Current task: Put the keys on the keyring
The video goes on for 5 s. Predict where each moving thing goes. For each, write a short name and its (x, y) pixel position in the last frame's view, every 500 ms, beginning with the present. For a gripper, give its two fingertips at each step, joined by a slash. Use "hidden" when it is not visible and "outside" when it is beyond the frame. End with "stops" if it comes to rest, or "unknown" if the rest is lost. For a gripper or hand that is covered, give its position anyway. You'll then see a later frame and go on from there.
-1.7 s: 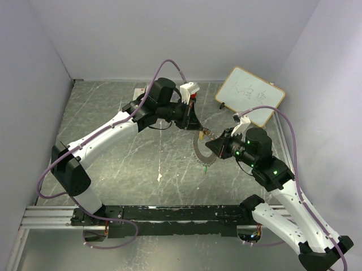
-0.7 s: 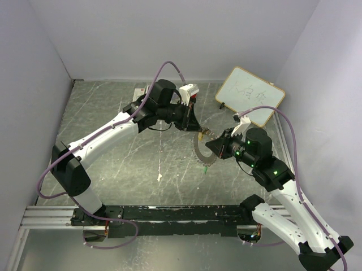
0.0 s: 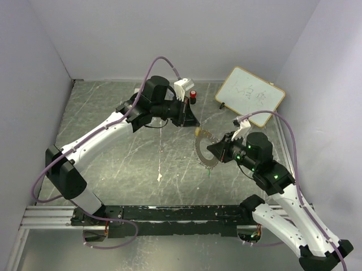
large metal keyring disc: (208, 149) (208, 152) (207, 155) (205, 156) (203, 158) (202, 160) stops
yellow-tagged key: (197, 132) (195, 136) (193, 140) (191, 144) (190, 146) (190, 148) (189, 148) (189, 149) (188, 151) (184, 155) (178, 154)
green-tagged key: (209, 173) (210, 174) (210, 176) (210, 177) (210, 178) stops
robot's left gripper: (199, 124)/(199, 124) (196, 128)/(196, 128) (193, 135)/(193, 135) (194, 136)/(194, 136) (191, 141)/(191, 141) (191, 144)/(191, 144) (192, 142)/(192, 142) (191, 143)/(191, 143) (191, 144)/(191, 144) (184, 150)/(184, 150) (179, 149)/(179, 149)
robot's right gripper: (209, 146)/(210, 146) (209, 149)/(210, 148) (208, 153)/(209, 152) (205, 155)/(206, 154) (203, 156)/(204, 155) (201, 158)/(202, 157) stops

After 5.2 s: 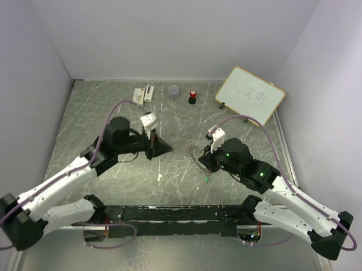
large metal keyring disc: (199, 159) (199, 159) (198, 156) (200, 151) (200, 150) (200, 150) (200, 151) stops
yellow-tagged key: (173, 152) (173, 148) (181, 148) (185, 144) (186, 143) (186, 141) (186, 140) (185, 142) (185, 144) stops
green-tagged key: (207, 179) (206, 178) (206, 175) (208, 171) (209, 170) (209, 171) (209, 172) stops
robot's left gripper: (172, 148)/(172, 148) (173, 141)/(173, 141) (182, 143)/(182, 143) (186, 138)/(186, 138) (186, 138)/(186, 138) (187, 136)/(187, 136) (188, 133)/(188, 133) (186, 136)/(186, 136) (186, 139)/(186, 139) stops
robot's right gripper: (200, 158)/(201, 157) (200, 158)/(201, 157) (198, 154)/(199, 153) (199, 150)/(200, 148) (200, 149)/(201, 148) (199, 150)/(201, 148) (198, 151)/(200, 150) stops

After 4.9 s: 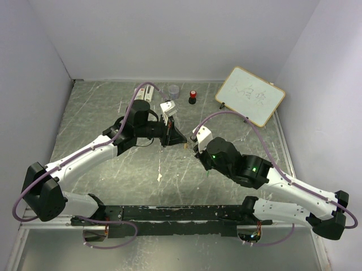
large metal keyring disc: (200, 154) (200, 154) (200, 154) (199, 154) (199, 154) (197, 152) (195, 151) (194, 147) (192, 142) stops
yellow-tagged key: (186, 146) (186, 146) (186, 146) (184, 146) (183, 146) (182, 145) (180, 143) (179, 139) (179, 134) (178, 132) (180, 131)
green-tagged key: (208, 174) (208, 174) (208, 174) (209, 175) (210, 175) (208, 175) (206, 174) (205, 170) (204, 166) hidden hidden
robot's left gripper: (187, 141)/(187, 141) (187, 140)/(187, 140) (187, 141)/(187, 141) (186, 141)/(186, 141) (185, 139)/(185, 139) (182, 137)/(182, 137) (181, 135)/(181, 135) (180, 132)/(180, 132) (182, 125)/(182, 125) (181, 122)/(181, 122) (181, 121)/(181, 121)
robot's right gripper: (196, 153)/(198, 152) (196, 154)/(198, 153) (196, 154)/(198, 153) (197, 155)/(199, 154) (198, 155)/(200, 154) (198, 154)/(199, 153) (197, 153)/(198, 152) (196, 151)/(197, 150) (194, 147)/(196, 146) (194, 145)/(195, 144) (195, 144)/(196, 143)

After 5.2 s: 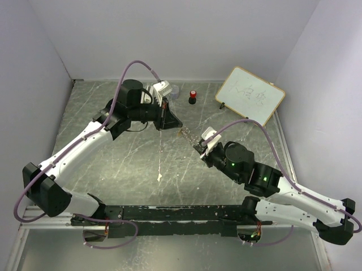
large metal keyring disc: (192, 141) (191, 141) (190, 143) (189, 144) (189, 145) (187, 147) (186, 147) (185, 147) (183, 146) (181, 143) (180, 140)
robot's left gripper: (181, 123)/(181, 123) (180, 124)/(180, 124) (180, 126)/(180, 126) (181, 127)/(181, 127) (182, 128)/(182, 128) stops
robot's right gripper: (195, 146)/(196, 144) (194, 147)/(195, 145) (193, 148)/(194, 146) (193, 149)/(194, 147) (192, 150)/(193, 148) (191, 150)/(192, 149) (190, 151)/(191, 150) (189, 151)/(190, 150) (187, 150)/(188, 149) (186, 150)/(187, 148) (185, 147)/(186, 146)

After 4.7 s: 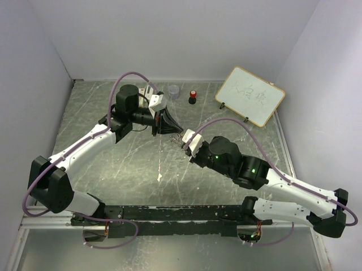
large metal keyring disc: (180, 142) (180, 138) (182, 137) (184, 131) (187, 121) (185, 122) (182, 123) (183, 124) (184, 125) (185, 123) (185, 120)
yellow-tagged key: (182, 136) hidden (190, 115) (186, 113) (182, 113) (179, 112) (177, 112) (177, 113) (178, 116) (178, 114) (179, 112)
green-tagged key: hidden hidden hidden hidden hidden hidden (179, 148) (182, 145) (187, 141) (192, 137) (198, 135)
robot's left gripper: (183, 132)/(183, 132) (184, 127)/(184, 127) (187, 119)/(187, 119) (188, 110)/(188, 110) (187, 107)/(187, 107) (184, 106)/(184, 106) (182, 104)/(182, 104) (183, 108)/(183, 108) (183, 110)/(183, 110) (184, 109)/(184, 109) (183, 104)/(183, 104)
robot's right gripper: (185, 149)/(186, 147) (185, 145)/(186, 143) (178, 151)/(184, 141) (191, 143)/(204, 131) (196, 139)/(213, 130) (199, 130)/(216, 123) (195, 116)/(209, 111) (195, 110)/(201, 106) (189, 115)/(193, 110) (186, 114)/(189, 111) (190, 111)/(192, 108)

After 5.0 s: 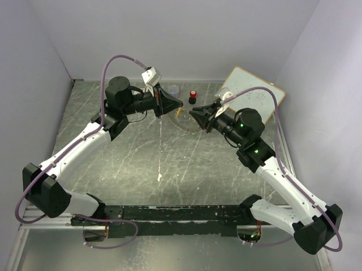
large metal keyring disc: (185, 120) (184, 123) (183, 126) (182, 128) (182, 130) (185, 130) (186, 130) (182, 130) (183, 129) (188, 126) (187, 125)
yellow-tagged key: (179, 112) (180, 113) (181, 115) (180, 116) (178, 117) (179, 117) (178, 118) (178, 119) (179, 117) (181, 113) (183, 107)
green-tagged key: (199, 134) (194, 140) (189, 145) (187, 148) (186, 148) (191, 148) (190, 149) (181, 153) (183, 151) (191, 143) (188, 143)
robot's left gripper: (183, 104)/(183, 104) (187, 104)/(187, 104) (185, 108)/(185, 108) (185, 111)/(185, 111) (183, 110)/(183, 110) (182, 111)/(182, 111) (183, 112)/(183, 112) (183, 112)/(183, 112) (183, 112)/(183, 112) (172, 89)/(174, 95) (178, 101)/(181, 107)
robot's right gripper: (189, 111)/(192, 108) (185, 113)/(188, 110) (194, 109)/(200, 104) (192, 108)/(198, 101) (186, 115)/(190, 109) (184, 115)/(187, 111) (184, 114)/(186, 110) (184, 113)/(184, 112) (184, 112)/(184, 112) (186, 110)/(186, 109) (188, 102)/(189, 102)

